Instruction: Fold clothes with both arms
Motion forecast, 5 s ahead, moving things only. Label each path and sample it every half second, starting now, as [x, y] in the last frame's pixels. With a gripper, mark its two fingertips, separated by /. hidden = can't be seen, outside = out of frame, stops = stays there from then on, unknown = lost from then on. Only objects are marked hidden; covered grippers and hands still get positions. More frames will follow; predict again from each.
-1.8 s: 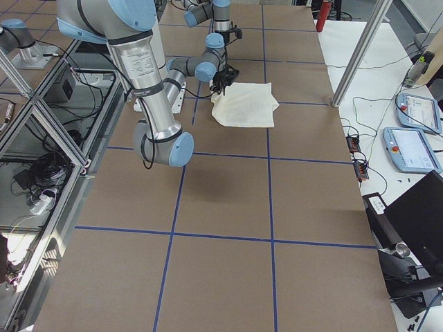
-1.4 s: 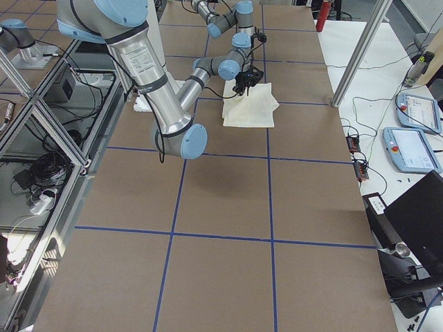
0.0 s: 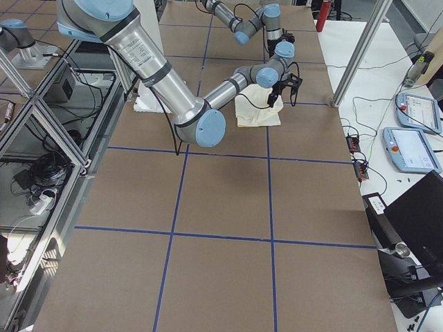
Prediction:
cream cloth garment: [258, 106] [258, 106] [258, 106] [258, 106] [259, 106] [259, 106] [259, 106] [257, 105] [252, 104] [247, 102] [246, 102]
robot's left gripper: [273, 68]/[278, 73] [268, 64]/[272, 68] [265, 62]/[269, 65] [265, 62]/[269, 65] [262, 64]/[265, 67] [253, 74]/[255, 76] [250, 82]/[252, 85] [243, 87]/[245, 89] [230, 91]/[232, 92] [217, 93]/[218, 94] [213, 83]/[214, 83]
robot's right gripper: [278, 95]/[270, 106] [265, 100]/[260, 110] [266, 110]/[264, 119] [276, 118]/[276, 127] [285, 118]/[286, 128] [290, 107]/[290, 119] stops

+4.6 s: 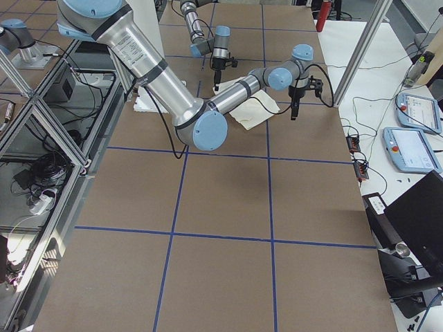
robot's left gripper: [215, 91]/[216, 92] [216, 81]/[216, 81] [241, 60]/[241, 61] [267, 26]/[265, 32] outside/[266, 2] outside outside outside/[251, 1] outside/[247, 2] stops
robot's right gripper: [293, 107]/[293, 120] [292, 107]/[292, 120] [289, 117]/[289, 131] [278, 137]/[281, 152] [257, 172]/[262, 193] [235, 197]/[239, 220] [231, 202]/[235, 225] [231, 203]/[234, 227] [233, 203]/[235, 226] [230, 204]/[230, 228] [237, 202]/[235, 225]

